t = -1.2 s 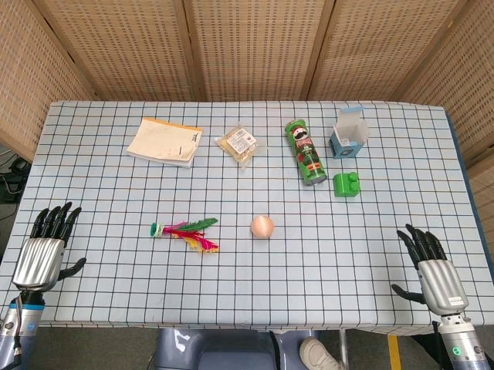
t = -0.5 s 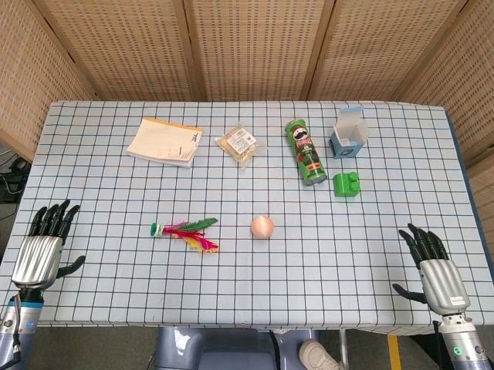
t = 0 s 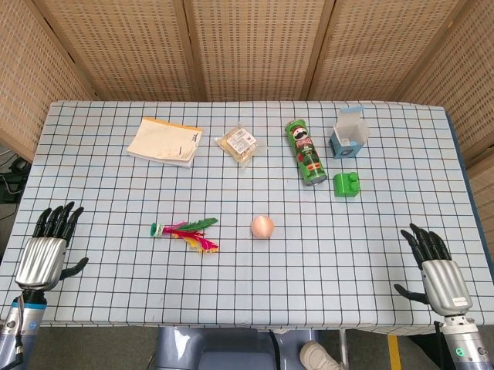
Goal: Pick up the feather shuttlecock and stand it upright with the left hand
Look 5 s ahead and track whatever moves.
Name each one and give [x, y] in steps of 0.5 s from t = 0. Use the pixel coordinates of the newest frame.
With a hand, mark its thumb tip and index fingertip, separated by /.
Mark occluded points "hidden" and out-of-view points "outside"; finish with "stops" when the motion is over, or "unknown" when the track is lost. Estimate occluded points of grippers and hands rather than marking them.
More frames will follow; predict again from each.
colorful feather shuttlecock: [185, 234] [185, 234] [185, 234] [185, 234] [185, 234] [185, 234] [186, 234] [186, 233] [184, 230] [179, 224] [175, 216]
left robot hand: [86, 259]/[82, 208] [111, 251]/[117, 221] [162, 247]/[169, 231] [191, 249]/[195, 235] [206, 247]/[212, 233] [211, 247]/[216, 233] [214, 244]/[218, 234] [213, 241]/[218, 232] [208, 235]/[212, 227] [192, 224]/[196, 216] [175, 213]/[178, 204]
right robot hand: [395, 285]/[401, 230] [395, 285]/[402, 230] [398, 283]/[407, 227] [398, 282]/[409, 227] [399, 282]/[410, 227] [400, 282]/[411, 226] stops

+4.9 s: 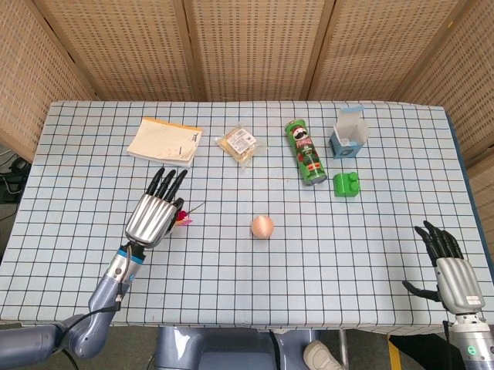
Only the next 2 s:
colorful feather shuttlecock: [174, 216] [179, 214] [181, 218] [170, 220] [164, 220]
left robot hand: [177, 214]/[181, 205] [167, 210]/[170, 200] [164, 212]/[168, 203] [161, 214]/[164, 205] [148, 224]/[161, 192]

